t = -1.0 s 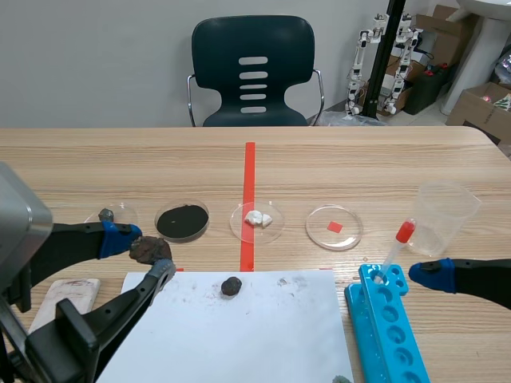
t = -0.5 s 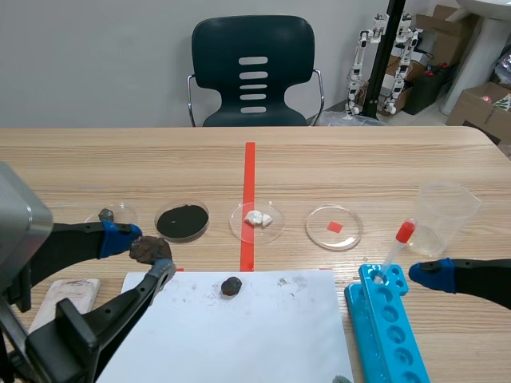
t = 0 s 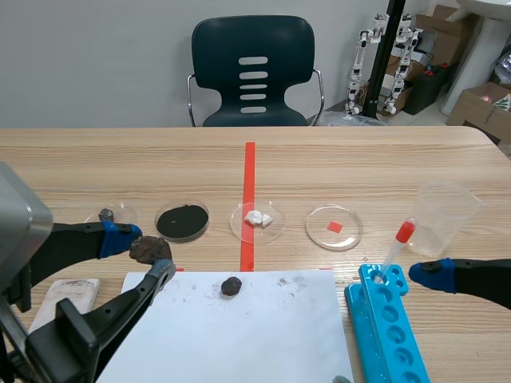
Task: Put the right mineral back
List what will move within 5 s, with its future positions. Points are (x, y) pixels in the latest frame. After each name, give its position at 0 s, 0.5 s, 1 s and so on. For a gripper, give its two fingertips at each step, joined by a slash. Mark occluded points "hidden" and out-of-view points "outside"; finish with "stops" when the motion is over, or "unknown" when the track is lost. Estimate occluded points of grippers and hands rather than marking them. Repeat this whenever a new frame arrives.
rough dark brown mineral: (150, 251) (161, 244) (240, 258) (307, 265) (323, 268) (310, 277) (307, 279) stops
robot's left gripper: (139, 241)/(159, 260) (148, 236)/(168, 255) (224, 269)/(237, 282) (308, 256)/(320, 269) (317, 263)/(328, 274) (303, 275)/(314, 286) (291, 265)/(322, 297) (287, 253)/(321, 289) stops

